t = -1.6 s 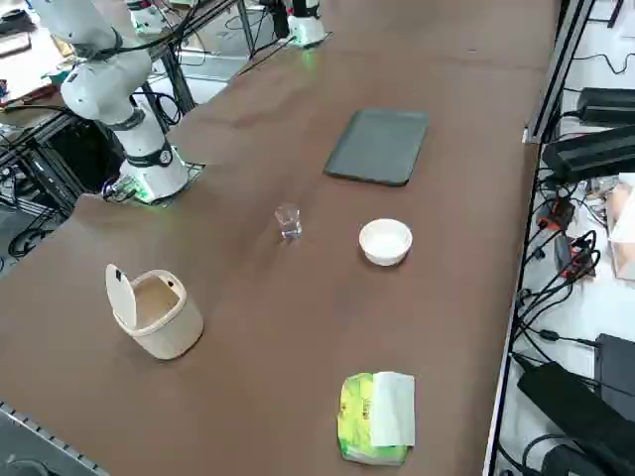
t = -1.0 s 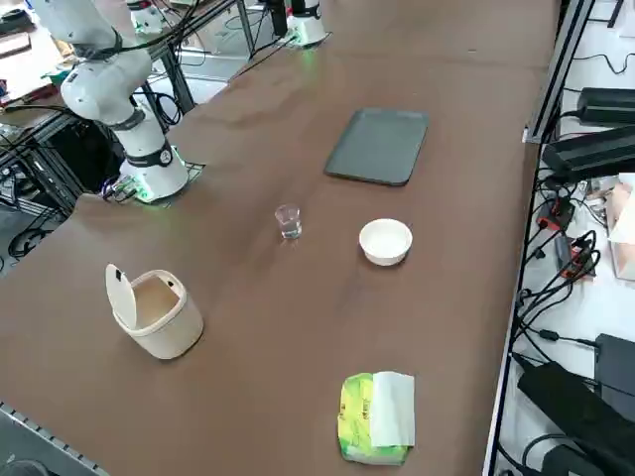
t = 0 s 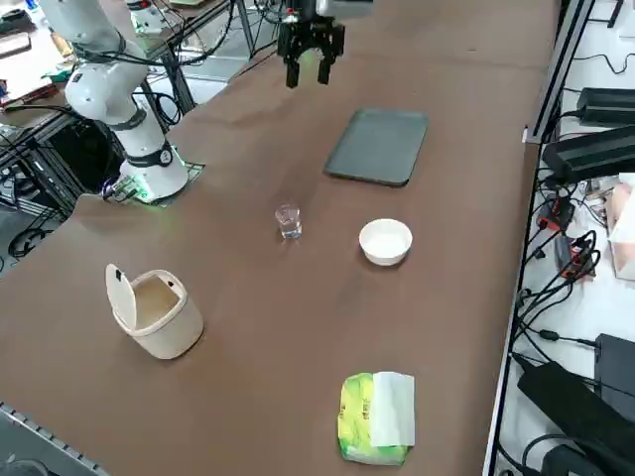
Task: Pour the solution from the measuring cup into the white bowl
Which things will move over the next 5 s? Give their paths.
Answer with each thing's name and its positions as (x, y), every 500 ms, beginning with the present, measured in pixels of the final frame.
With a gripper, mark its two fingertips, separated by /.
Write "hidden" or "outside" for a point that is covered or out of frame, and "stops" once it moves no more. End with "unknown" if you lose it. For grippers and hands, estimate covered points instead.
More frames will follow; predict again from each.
clear measuring cup: (289, 221) (289, 221) (289, 221) (289, 221) (289, 221) (289, 221) (289, 221) (289, 221) (294, 218) (309, 210) (334, 198)
gripper: (291, 88)/(323, 86) (280, 119)/(316, 125) (281, 149)/(315, 160) (286, 180)/(316, 191) (285, 199)/(315, 209) (280, 213)/(310, 222) (277, 217)/(306, 228) (274, 221)/(302, 232) (278, 223)/(301, 232) (297, 210)/(323, 217) (327, 190)/(356, 196)

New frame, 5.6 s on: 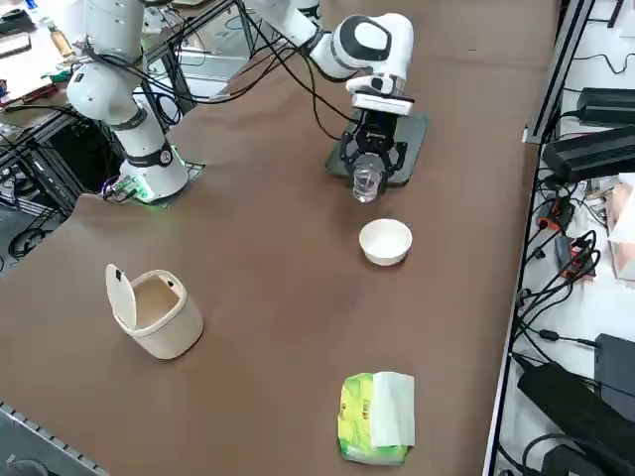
clear measuring cup: (366, 183) (374, 189) (377, 193) (376, 197) (375, 200) (375, 205) (376, 210) (376, 213) hidden hidden hidden
gripper: (351, 189)/(381, 194) (360, 195)/(389, 200) (359, 201)/(387, 205) (356, 204)/(383, 207) (354, 205)/(380, 206) (363, 202)/(390, 199) (377, 200)/(405, 196) (372, 208)/(401, 202) (378, 201)/(408, 196) (385, 198)/(415, 195) (384, 201)/(413, 200)

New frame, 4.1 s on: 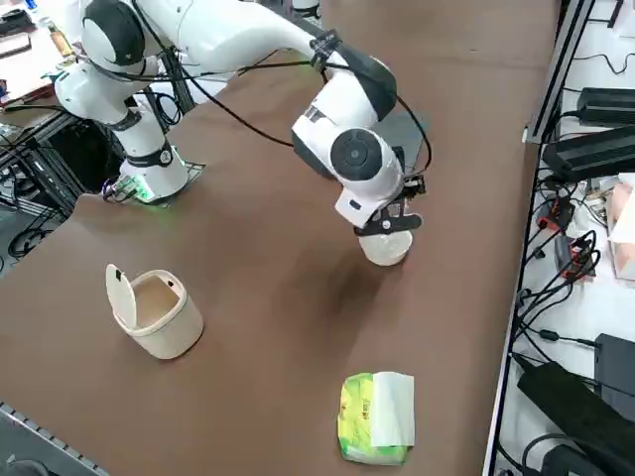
clear measuring cup: hidden hidden hidden hidden hidden (304, 199) (290, 213) (284, 221) stops
gripper: (380, 200)/(410, 195) (387, 197)/(417, 195) (377, 208)/(406, 206) (355, 208)/(385, 212) (321, 205)/(350, 215) (291, 201)/(316, 214) (274, 210)/(296, 222) (268, 223)/(290, 235) (273, 217)/(301, 231) (290, 199)/(318, 213) (307, 153)/(339, 167)

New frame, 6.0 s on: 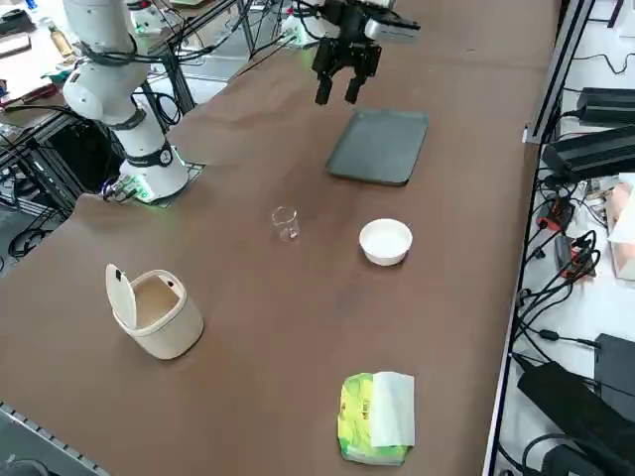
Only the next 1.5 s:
gripper: (320, 103)/(349, 102) (312, 99)/(334, 78) (310, 75)/(327, 52) (295, 67)/(313, 42)

